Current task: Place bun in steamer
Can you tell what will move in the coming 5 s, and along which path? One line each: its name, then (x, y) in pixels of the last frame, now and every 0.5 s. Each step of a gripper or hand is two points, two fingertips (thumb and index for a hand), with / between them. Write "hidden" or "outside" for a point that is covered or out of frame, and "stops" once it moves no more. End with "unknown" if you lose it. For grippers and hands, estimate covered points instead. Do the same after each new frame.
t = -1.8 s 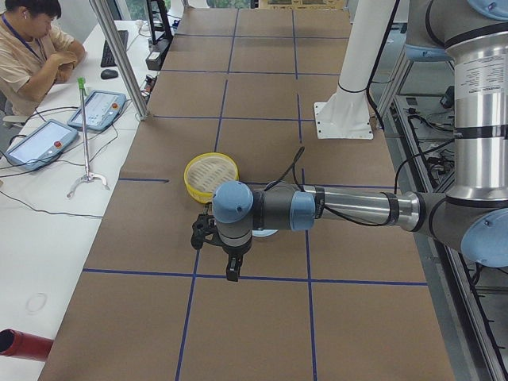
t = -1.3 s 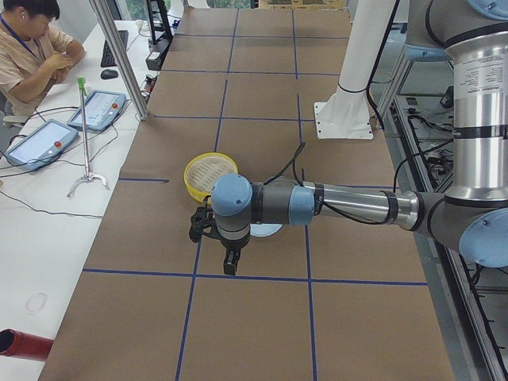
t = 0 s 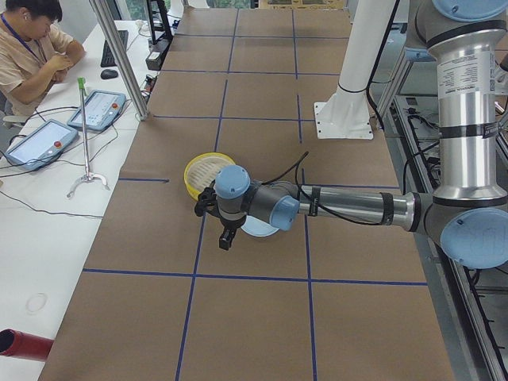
pale bun: hidden hidden hidden (264, 217) (264, 217) (264, 217) (264, 217) (264, 217) (264, 217) (254, 205) (244, 191)
black robot gripper: (224, 250)/(227, 244) (234, 241)/(237, 234) (245, 231)/(247, 225) (256, 222)/(257, 216) (257, 223)/(259, 216) (258, 225)/(260, 218) (259, 226)/(260, 218) (259, 225)/(260, 218) (260, 223)/(260, 217) (252, 211)/(253, 205) (243, 197)/(245, 191)
human hand on the left: (67, 56)/(73, 64) (57, 48)/(63, 56) (46, 41)/(53, 47) (36, 34)/(44, 38) (41, 31)/(50, 36) (48, 29)/(58, 34) (51, 29)/(62, 34) (49, 32)/(60, 37) stops
human hand on the right: (55, 72)/(57, 80) (53, 70)/(56, 78) (51, 68)/(54, 76) (49, 65)/(52, 73) (50, 51)/(50, 58) (50, 35)/(48, 41) (49, 27)/(45, 32) (46, 28)/(42, 33) stops

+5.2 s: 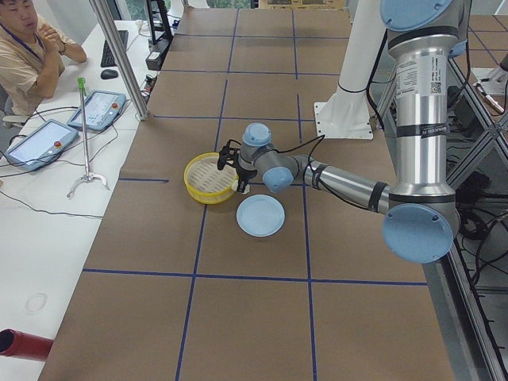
pale bun: (240, 187) (222, 173) (210, 165) (212, 170) (213, 174) (214, 178) hidden hidden hidden (214, 179) hidden
black robot gripper: (240, 192)/(242, 187) (221, 178)/(223, 173) (209, 170)/(210, 165) (211, 176)/(212, 170) (213, 180)/(214, 174) (214, 184)/(215, 177) (212, 197)/(214, 189) (210, 213)/(212, 205) (212, 239)/(216, 232) (220, 266)/(223, 259) (222, 269)/(224, 262)
human hand on the left: (46, 32)/(57, 36) (47, 31)/(58, 37) (47, 31)/(58, 37) (46, 30)/(57, 36) (44, 27)/(53, 31) (40, 24)/(46, 24) (39, 22)/(43, 21) (38, 21)/(42, 19) (44, 23)/(50, 24) (52, 27)/(64, 34) (53, 28)/(65, 35)
human hand on the right: (43, 27)/(39, 33) (43, 27)/(39, 33) (43, 26)/(39, 32) (42, 24)/(38, 31) (41, 23)/(37, 27) (40, 22)/(36, 21) (40, 23)/(36, 19) (41, 23)/(37, 19) (44, 24)/(41, 23) (49, 24)/(47, 30) (51, 25)/(49, 31)

